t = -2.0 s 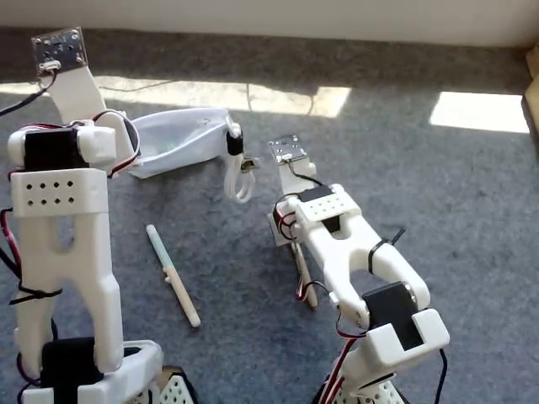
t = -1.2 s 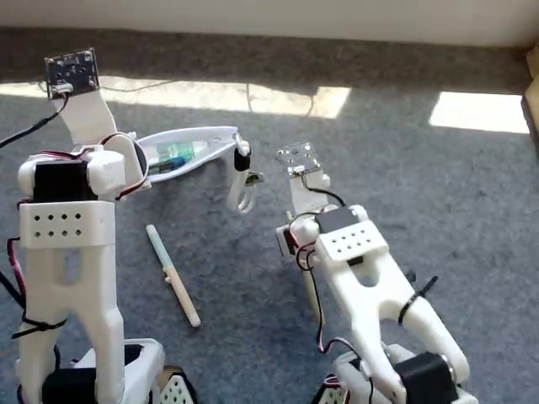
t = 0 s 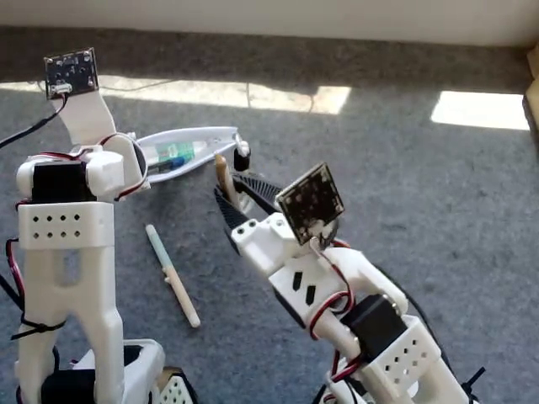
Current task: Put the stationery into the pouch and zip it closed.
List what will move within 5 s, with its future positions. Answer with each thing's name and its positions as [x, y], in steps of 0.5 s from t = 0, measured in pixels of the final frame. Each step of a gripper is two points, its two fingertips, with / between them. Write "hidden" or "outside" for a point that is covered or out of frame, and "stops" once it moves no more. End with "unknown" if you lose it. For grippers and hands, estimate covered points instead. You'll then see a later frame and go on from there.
translucent white zipper pouch: [182, 155] [182, 155] [182, 155] [182, 155] [180, 157] [180, 157] [171, 155] [120, 153] [99, 152] stops
beige pen: [231, 188] [222, 143] [206, 128] [188, 120] [187, 124] [164, 167] [152, 168] hidden hidden hidden hidden
left gripper: [143, 166]/[147, 172] [143, 166]/[147, 172] [143, 166]/[147, 172] [143, 166]/[147, 172] [142, 167]/[146, 173] [142, 167]/[146, 173] [131, 164]/[135, 170] [81, 168]/[85, 174] [61, 170]/[65, 176] stops
right gripper: [215, 187]/[231, 175] [206, 136]/[229, 123] [190, 117]/[213, 105] [172, 107]/[193, 96] [172, 109]/[190, 98] [191, 131]/[220, 109] [214, 156]/[245, 129] [183, 240]/[212, 212] [170, 282]/[197, 256] [170, 290]/[190, 271] [177, 293]/[189, 282]

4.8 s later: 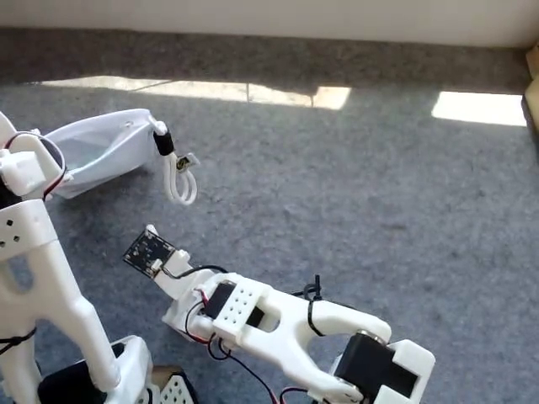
translucent white zipper pouch: [99, 152] [99, 152] [113, 151] [140, 154] [177, 162] [163, 162] [158, 160] [153, 159] [152, 159] [173, 160] [208, 162]
light blue and peach pen: [173, 276] [179, 284] [231, 275] [271, 272] [288, 273] [283, 266] [284, 271] [288, 277] [293, 284] [290, 263] [280, 220]
left gripper: [61, 170]/[65, 176] [61, 170]/[65, 176] [76, 166]/[80, 172] [104, 166]/[107, 172] [139, 169]/[142, 175] [126, 170]/[129, 176] [121, 170]/[124, 176] [117, 170]/[120, 176] [117, 170]/[120, 176] [140, 170]/[142, 176] [178, 171]/[179, 176]
right gripper: [171, 291]/[185, 279] [187, 295]/[195, 287] [236, 286]/[245, 278] [273, 281]/[283, 274] [289, 282]/[299, 275] [280, 272]/[293, 263] [266, 259]/[285, 246] [264, 252]/[278, 242] [267, 253]/[277, 245] [266, 237]/[278, 228] [262, 207]/[278, 197]

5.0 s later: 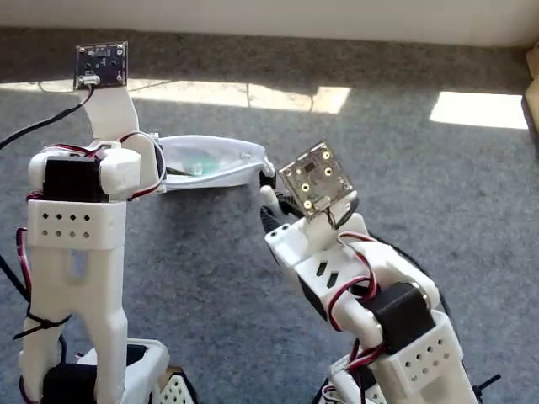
light blue and peach pen: [280, 220] [227, 158] [219, 165] [210, 171] [203, 176] stops
right gripper: [262, 207]/[278, 197] [205, 140]/[227, 129] [205, 142]/[236, 122] [206, 144]/[245, 116] [219, 154]/[265, 122] [268, 190]/[314, 172] [261, 198]/[303, 182] [256, 188]/[294, 174] [257, 184]/[293, 173] [258, 180]/[293, 173] [258, 182]/[288, 176]

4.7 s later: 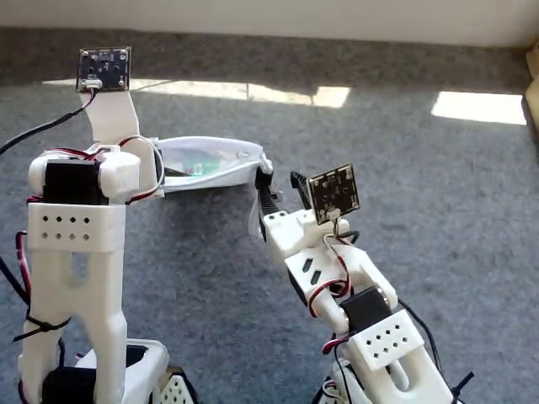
translucent white zipper pouch: [207, 163] [208, 165] [208, 166] [210, 170] [242, 175] [294, 183] [334, 195] [345, 190] [337, 179] [332, 182] [333, 183]
beige pen: hidden hidden hidden [197, 182] [216, 178] hidden [302, 198] [310, 187] [300, 175] stops
light blue and peach pen: [203, 176] [203, 177] [203, 178] [204, 180] [216, 178] hidden [297, 202] [305, 193] [296, 180] [291, 182] [293, 183]
left gripper: [179, 173]/[181, 178] [180, 173]/[182, 178] [181, 173]/[182, 178] [184, 173]/[185, 178] [215, 159]/[224, 165] [283, 140]/[313, 157] [292, 133]/[330, 166] [263, 162]/[296, 214] [253, 174]/[286, 234] [262, 183]/[291, 237] [274, 188]/[300, 233]
right gripper: [259, 178]/[292, 173] [257, 185]/[285, 178] [255, 191]/[277, 184] [259, 205]/[277, 199] [272, 244]/[289, 235] [275, 256]/[294, 247] [280, 255]/[298, 246] [293, 243]/[314, 234] [293, 226]/[317, 219] [296, 226]/[320, 219] [297, 232]/[321, 224]

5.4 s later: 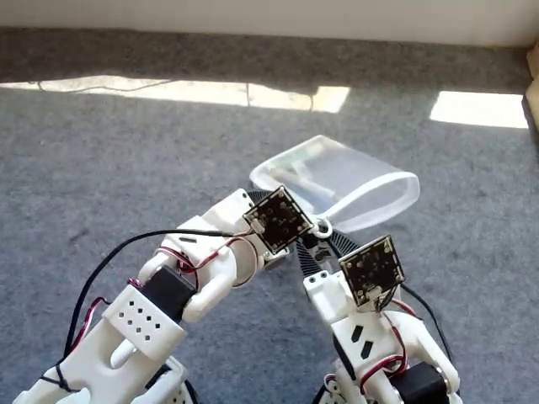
translucent white zipper pouch: [334, 183] [334, 183] [328, 199] [325, 195] [322, 192] [318, 191] [311, 193] [306, 193] [302, 194] [299, 194] [297, 191]
beige pen: [299, 179] [299, 179] [295, 194] [300, 194] [304, 194] [307, 193] [307, 190] [306, 187] [302, 188] [299, 189] [297, 187]
light blue and peach pen: [294, 184] [294, 184] [290, 199] [294, 200] [298, 201] [298, 202] [294, 201] [290, 201] [286, 202] stops
left gripper: [284, 193]/[307, 230] [296, 206]/[309, 226] [297, 203]/[312, 226] [293, 204]/[313, 231] [290, 206]/[314, 235] [286, 207]/[312, 235] [283, 205]/[306, 231] [281, 208]/[296, 226] [276, 213]/[285, 226] [270, 214]/[278, 227] [267, 212]/[276, 225]
right gripper: [297, 237]/[321, 227] [296, 238]/[320, 228] [290, 259]/[313, 247] [307, 242]/[330, 232] [325, 224]/[346, 217] [332, 215]/[352, 210] [323, 218]/[344, 213] [317, 221]/[339, 215] [332, 204]/[347, 200] [337, 199]/[350, 194] [310, 229]/[332, 214]

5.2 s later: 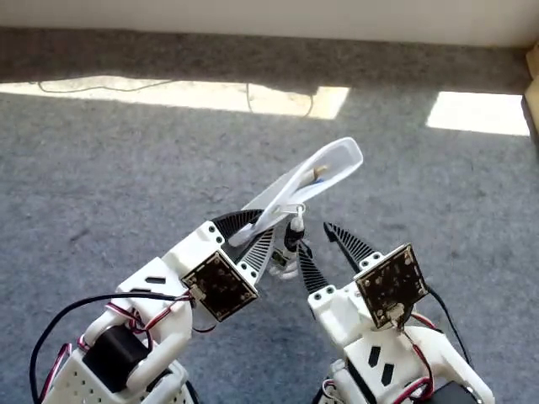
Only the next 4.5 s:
translucent white zipper pouch: [296, 190] [296, 190] [296, 190] [296, 192] [295, 196] [290, 200] [265, 177] [283, 206] [302, 271] [302, 271]
beige pen: [296, 187] [296, 187] [296, 187] [293, 191] [288, 198] [283, 203] [260, 187] [276, 210] [296, 261] [296, 261]
light blue and peach pen: [283, 199] [283, 199] [283, 199] [281, 201] [278, 205] [273, 209] [255, 193] [268, 216] [282, 264] [282, 264]
left gripper: [265, 210]/[275, 224] [265, 210]/[275, 224] [266, 210]/[275, 224] [268, 211]/[276, 225] [265, 216]/[273, 229] [260, 220]/[268, 234] [226, 199]/[238, 210] [189, 193]/[226, 211] [176, 204]/[209, 221] [185, 217]/[196, 224]
right gripper: [299, 242]/[324, 222] [279, 225]/[305, 206] [301, 211]/[319, 199] [343, 180]/[362, 170] [375, 159]/[397, 151] [379, 182]/[428, 176] [382, 206]/[437, 201] [378, 220]/[431, 216] [373, 231]/[414, 227] [370, 241]/[389, 238]

